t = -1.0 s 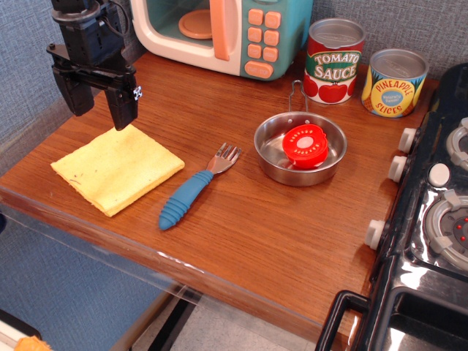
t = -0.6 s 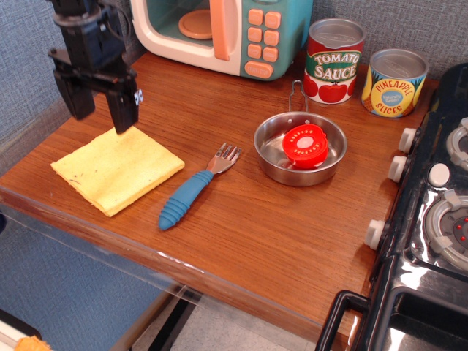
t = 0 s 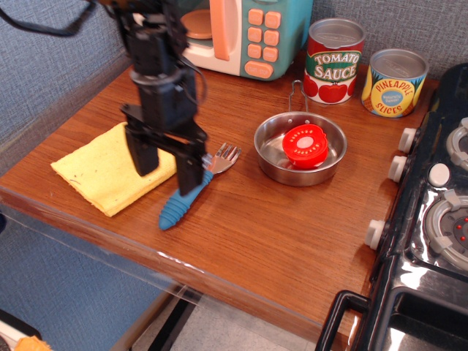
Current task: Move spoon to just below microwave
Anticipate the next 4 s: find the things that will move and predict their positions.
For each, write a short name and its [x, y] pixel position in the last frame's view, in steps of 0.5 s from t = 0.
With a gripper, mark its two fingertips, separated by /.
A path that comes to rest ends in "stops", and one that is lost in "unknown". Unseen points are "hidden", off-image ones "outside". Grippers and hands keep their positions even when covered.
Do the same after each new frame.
blue-handled fork: [197, 187] [194, 181] [205, 200] [195, 183] [211, 128] [195, 81] [184, 86] [184, 106] [184, 107]
black robot gripper: [146, 172]/[189, 192] [164, 189]/[208, 208] [169, 199]/[212, 219] [175, 191]/[198, 200] [190, 135]/[214, 143] [175, 92]/[197, 99] [164, 99]/[186, 105] [158, 117]/[187, 124] [156, 107]/[197, 119]

